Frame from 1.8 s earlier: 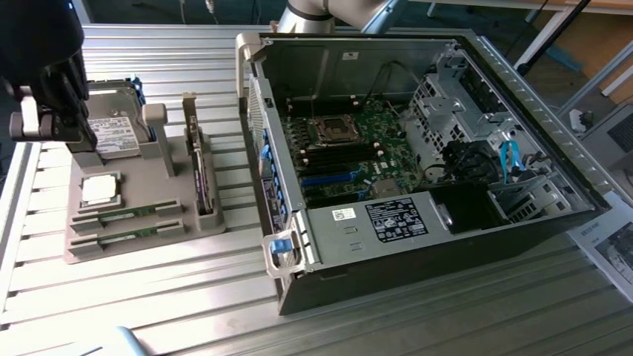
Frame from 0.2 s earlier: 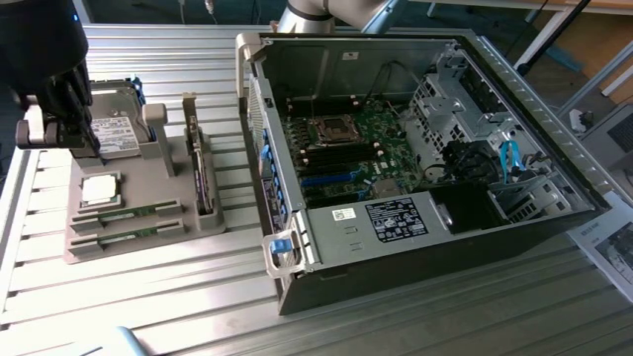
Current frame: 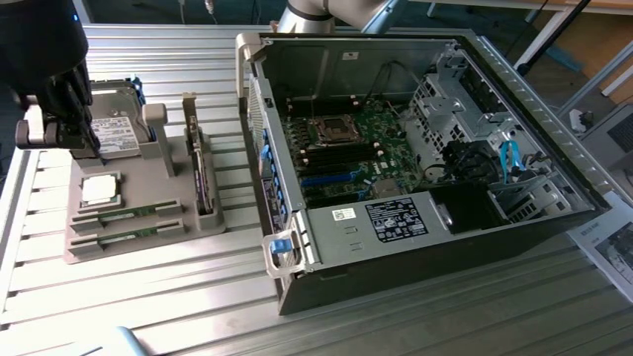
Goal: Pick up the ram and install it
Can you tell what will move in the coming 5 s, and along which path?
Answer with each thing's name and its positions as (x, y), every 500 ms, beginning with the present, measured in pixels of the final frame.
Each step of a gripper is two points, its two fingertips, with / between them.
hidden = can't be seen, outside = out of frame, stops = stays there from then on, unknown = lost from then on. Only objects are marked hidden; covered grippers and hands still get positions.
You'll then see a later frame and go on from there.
black two-finger gripper: (81, 152)/(85, 142) (80, 152)/(84, 142) (82, 156)/(86, 146) (85, 163)/(89, 153) (90, 172)/(93, 161) (94, 180)/(98, 170) (99, 188)/(102, 178) (104, 197)/(107, 186) (106, 202)/(109, 191) (109, 207)/(112, 196) (112, 212)/(114, 201)

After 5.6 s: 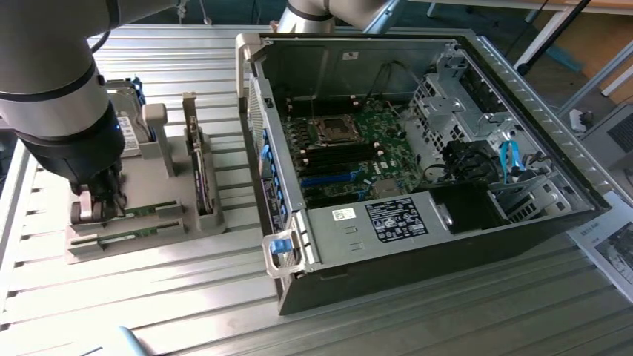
black two-finger gripper: (115, 218)/(117, 207) (118, 223)/(120, 212) (119, 225)/(121, 214) (120, 226)/(122, 216) (120, 229)/(122, 218) (121, 231)/(122, 220) (121, 233)/(122, 223) (122, 235)/(123, 224) (122, 235)/(123, 224) (127, 236)/(128, 225) (130, 235)/(131, 224)

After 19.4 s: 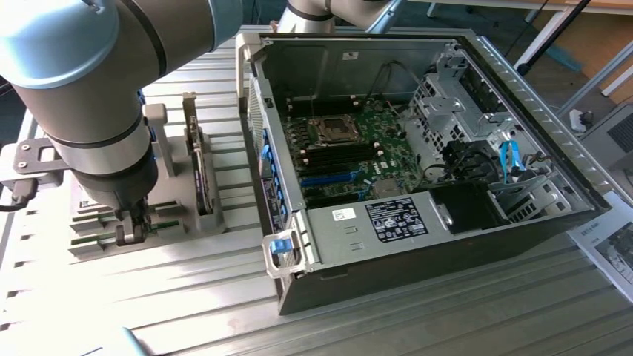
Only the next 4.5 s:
green RAM stick: (127, 235) (127, 235) (127, 235) (127, 235) (127, 234) (127, 234) (125, 232) (123, 229) (121, 225) (118, 220)
black two-finger gripper: (139, 234)/(139, 230) (139, 234)/(139, 231) (139, 234)/(139, 231) (139, 234)/(139, 231) (139, 233)/(139, 231) (139, 233)/(139, 231) (138, 231)/(138, 229) (136, 228)/(136, 226) (134, 224)/(134, 222) (131, 219)/(131, 217)

